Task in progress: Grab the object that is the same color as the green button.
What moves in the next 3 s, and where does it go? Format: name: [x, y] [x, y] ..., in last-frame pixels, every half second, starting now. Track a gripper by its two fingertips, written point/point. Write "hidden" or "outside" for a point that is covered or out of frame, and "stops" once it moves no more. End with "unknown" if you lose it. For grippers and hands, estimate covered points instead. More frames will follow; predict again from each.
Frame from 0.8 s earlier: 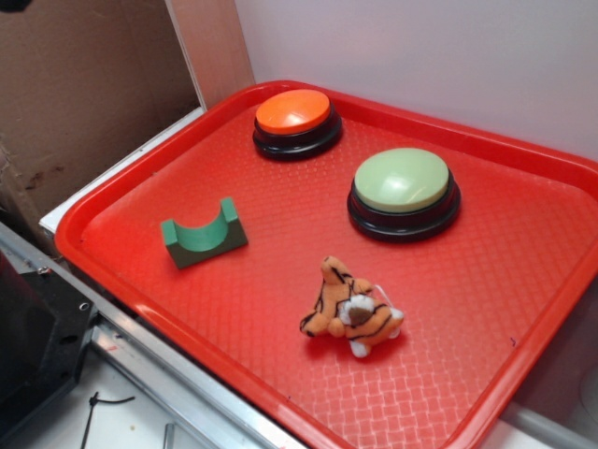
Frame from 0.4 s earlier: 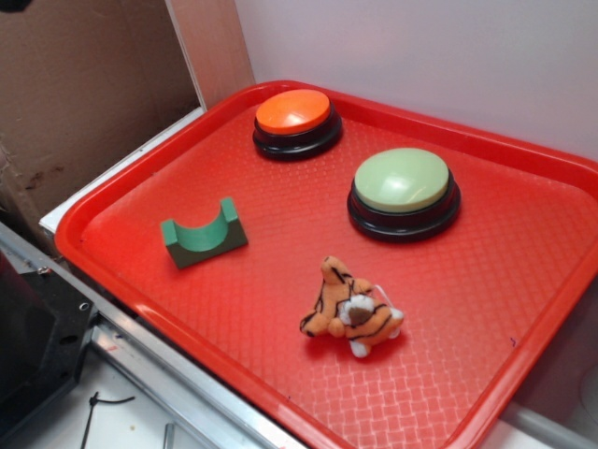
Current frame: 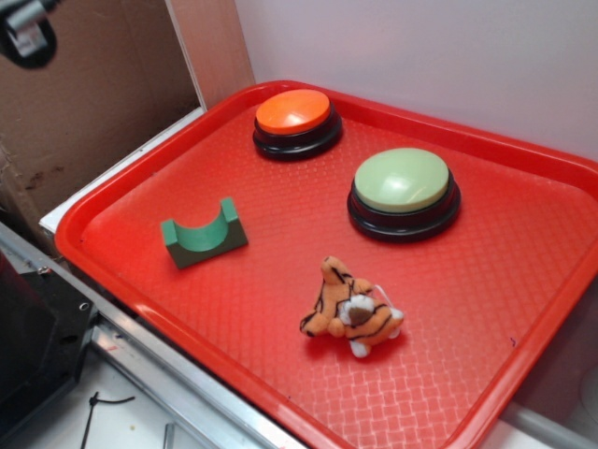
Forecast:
green arch block: [205, 235] [205, 235] [205, 235] [205, 235] [198, 237] [182, 187] [153, 43]
robot's right gripper: [15, 32]/[52, 57] [107, 122]/[137, 165] [162, 191]/[197, 234] [181, 225]/[213, 264] [190, 237]/[214, 267] [168, 196]/[199, 216] [144, 73]/[182, 78]

